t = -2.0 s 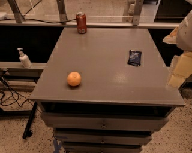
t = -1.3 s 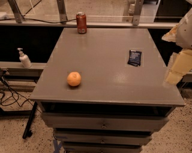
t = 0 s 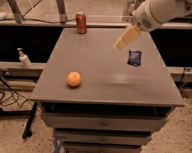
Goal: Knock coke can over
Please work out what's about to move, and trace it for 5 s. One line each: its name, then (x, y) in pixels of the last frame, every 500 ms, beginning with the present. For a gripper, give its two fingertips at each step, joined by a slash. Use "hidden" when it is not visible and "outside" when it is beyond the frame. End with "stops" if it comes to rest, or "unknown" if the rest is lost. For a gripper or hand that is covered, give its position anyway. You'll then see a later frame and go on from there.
robot gripper: (116, 48)/(120, 39) (109, 45)/(113, 37) (92, 36)/(97, 30) (81, 32)/(86, 27) (72, 28)/(77, 23) (68, 27)/(73, 22) (68, 26)/(73, 22) (71, 26)/(75, 21) (70, 25)/(75, 20) (71, 24)/(75, 20) (74, 23)/(77, 20)

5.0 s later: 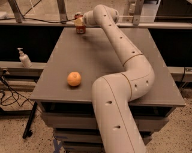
red coke can: (80, 23) (84, 22) (88, 18) (91, 16) (93, 17) (94, 18) (94, 19) (91, 25) (90, 30) (91, 33) (93, 36)
robot gripper: (74, 23)/(77, 20) (79, 22)/(81, 19) (82, 19)/(85, 16) (85, 18)/(87, 15) (87, 21)/(89, 16) (89, 24)/(90, 18) (91, 26)/(92, 19) (87, 32)/(89, 25) (88, 37)/(89, 30) (89, 41)/(89, 33) (91, 44)/(91, 36)

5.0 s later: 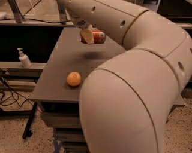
red coke can: (93, 36) (96, 41) (98, 44) (99, 45) (100, 46) (97, 50) (95, 52) stops
robot gripper: (91, 44)/(91, 36) (94, 47)/(94, 39) (96, 49)/(96, 41) (97, 51)/(97, 43) (98, 51)/(97, 43) (98, 56)/(98, 43) (99, 59)/(98, 44) (100, 53)/(100, 39) (104, 39)/(104, 27) (109, 25)/(108, 14) (109, 23)/(110, 12)

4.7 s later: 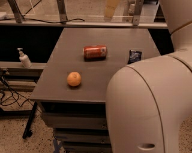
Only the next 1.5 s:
robot gripper: (107, 21)/(107, 10) (111, 24)/(111, 13) (126, 25)/(126, 14) (141, 25)/(140, 14)

